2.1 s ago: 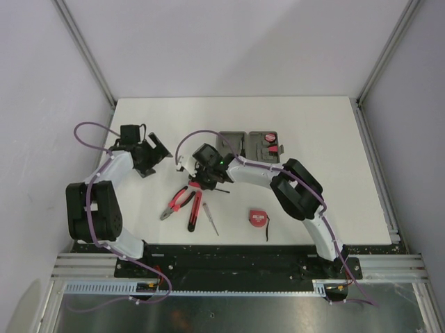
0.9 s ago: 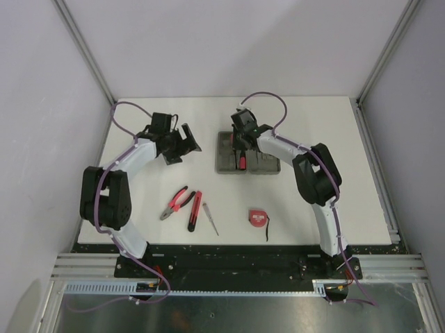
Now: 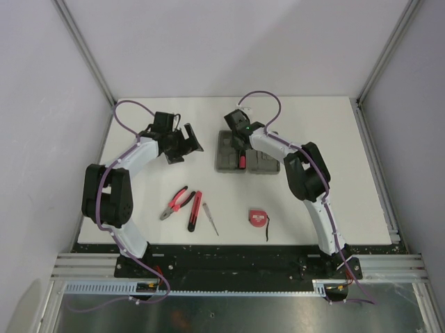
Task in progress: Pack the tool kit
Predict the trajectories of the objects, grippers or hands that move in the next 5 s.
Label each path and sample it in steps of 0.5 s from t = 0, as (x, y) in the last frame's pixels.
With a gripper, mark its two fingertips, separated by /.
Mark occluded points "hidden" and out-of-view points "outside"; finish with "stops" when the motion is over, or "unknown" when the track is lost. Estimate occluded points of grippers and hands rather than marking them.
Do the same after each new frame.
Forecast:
grey tool case: (248, 152) (248, 151) (248, 151) (249, 151) (250, 151) (250, 153) (248, 160) (245, 166) (246, 173) stops
red-handled screwdriver: (235, 148) (235, 146) (236, 146) (237, 146) (240, 146) (240, 148) (237, 155) (234, 162) (235, 170) stops
robot's left gripper: (184, 159)/(202, 150) (187, 160)/(205, 152) (201, 163)/(218, 158) (208, 167)/(222, 163) (211, 161)/(225, 157) (221, 158)/(225, 157) (217, 170)/(224, 169) (213, 182)/(216, 181) (202, 178)/(221, 178) (229, 148)/(236, 147) (230, 159)/(238, 158)
robot's right gripper: (240, 146)/(240, 146) (237, 143)/(239, 143) (238, 143)/(240, 143) (235, 143)/(243, 144) (235, 131)/(247, 133) (247, 140)/(258, 141) (249, 142)/(259, 143) (248, 145)/(257, 145) (241, 154)/(249, 154) (238, 175)/(240, 174) (232, 182)/(233, 181)

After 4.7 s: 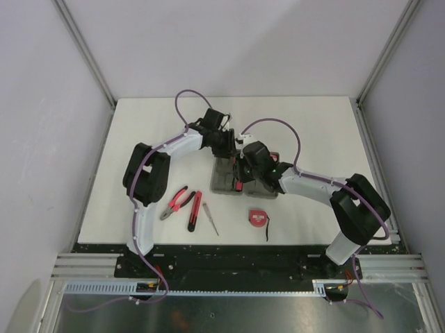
robot's left gripper: (230, 157)/(238, 156) (231, 160)/(237, 160) (234, 161)/(237, 160) (234, 160)/(238, 160) (235, 159)/(239, 159) (235, 159)/(239, 158) (230, 159)/(241, 157) (218, 150)/(238, 147) (186, 167)/(207, 164) (168, 190)/(181, 189) (173, 194)/(184, 195)
robot's right gripper: (234, 174)/(235, 174) (233, 184)/(233, 184) (233, 182)/(233, 182) (236, 181)/(236, 181) (238, 181)/(238, 181) (239, 179)/(239, 179) (242, 157)/(246, 157) (250, 157)/(255, 158) (256, 156)/(263, 156) stops

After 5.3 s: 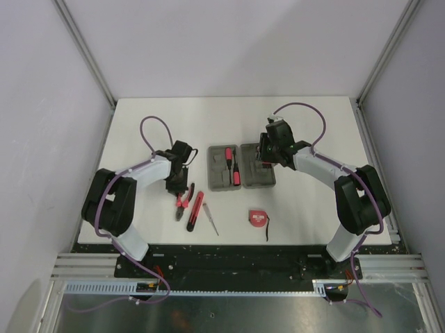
red and black pliers: (183, 201) (185, 194) (197, 172) (221, 160) (220, 163) stops
robot's left gripper: (178, 194)/(180, 194) (179, 188)/(181, 188) (191, 164)/(192, 163) (215, 154)/(216, 154) (212, 154)/(214, 154) (212, 159)/(213, 159) (210, 160)/(216, 159) (211, 158)/(212, 158) (211, 154)/(212, 154) stops
robot's right gripper: (258, 156)/(265, 157) (258, 156)/(265, 157) (258, 156)/(265, 157) (259, 158)/(265, 158) (259, 158)/(266, 159) (260, 160)/(267, 160) (261, 159)/(267, 160) (262, 160)/(268, 160) (244, 161)/(250, 159) (227, 166)/(230, 164) (219, 176)/(222, 174)

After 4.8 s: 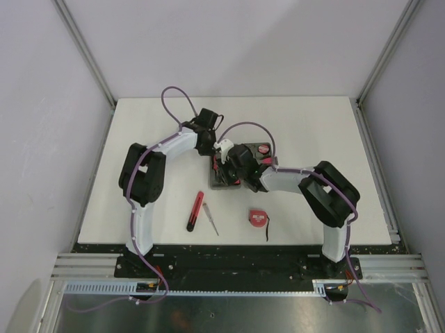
red tape measure: (258, 219) (258, 219) (258, 219) (258, 219) (258, 219) (258, 219) (258, 219) (259, 218) (260, 216) (262, 213) (264, 181)
robot's left gripper: (213, 155)/(213, 155) (213, 154)/(214, 154) (194, 140)/(210, 135) (157, 134)/(178, 124) (152, 142)/(172, 131) (154, 144)/(175, 133) (158, 149)/(178, 139) stops
robot's right gripper: (219, 176)/(222, 174) (219, 175)/(222, 173) (220, 158)/(230, 152) (208, 202)/(216, 189) (210, 209)/(218, 197) (227, 197)/(248, 187) (250, 213)/(273, 211) (247, 213)/(269, 213) (250, 215)/(269, 213) (255, 209)/(270, 208) (257, 176)/(271, 175)

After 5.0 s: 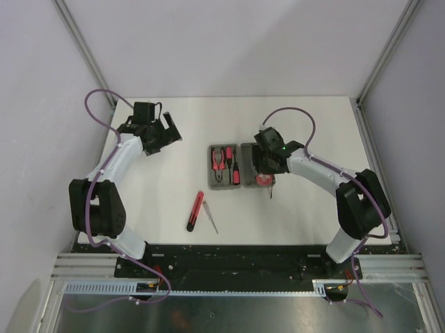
red tape measure: (264, 178) (261, 160) (258, 150) (259, 160) (260, 169) (264, 176) (266, 177) (265, 177) (264, 177) (263, 175) (263, 173)
robot's left gripper: (160, 149)/(180, 139) (160, 149)/(180, 139) (161, 149)/(181, 139) (161, 149)/(181, 139) (161, 150)/(181, 139) (161, 150)/(181, 139) (161, 150)/(181, 139) (161, 150)/(181, 139) (166, 150)/(186, 140) (175, 153)/(195, 144) (183, 156)/(203, 149)
robot's right gripper: (257, 173)/(271, 172) (252, 159)/(266, 156) (247, 136)/(260, 133) (248, 154)/(261, 150) (253, 165)/(266, 161) (257, 174)/(270, 170) (257, 175)/(270, 171) (252, 171)/(270, 166) (259, 165)/(265, 164) (260, 177)/(266, 176) (259, 174)/(266, 173)

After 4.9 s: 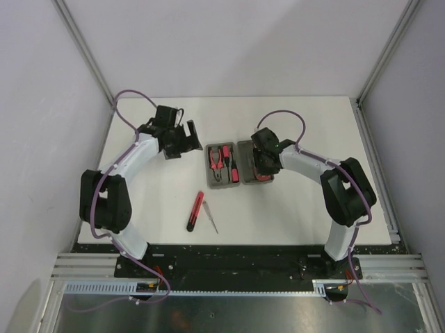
red tape measure: (263, 173) (262, 173) (261, 171) (258, 166) (257, 165) (258, 165) (259, 166) stops
robot's left gripper: (181, 156)/(201, 148) (208, 154)/(226, 151) (213, 156)/(230, 153) (210, 166)/(227, 163) (204, 166)/(222, 164) (193, 164)/(213, 161) (194, 165)/(215, 162) (195, 169)/(214, 165) (195, 172)/(213, 168) (198, 174)/(212, 170) (198, 176)/(211, 173)
robot's right gripper: (260, 175)/(266, 174) (258, 164)/(266, 163) (257, 167)/(265, 166) (254, 164)/(261, 163) (251, 165)/(263, 163) (250, 169)/(267, 165) (247, 160)/(266, 156) (251, 165)/(264, 161) (255, 167)/(269, 163) (253, 162)/(268, 158) (255, 163)/(266, 159)

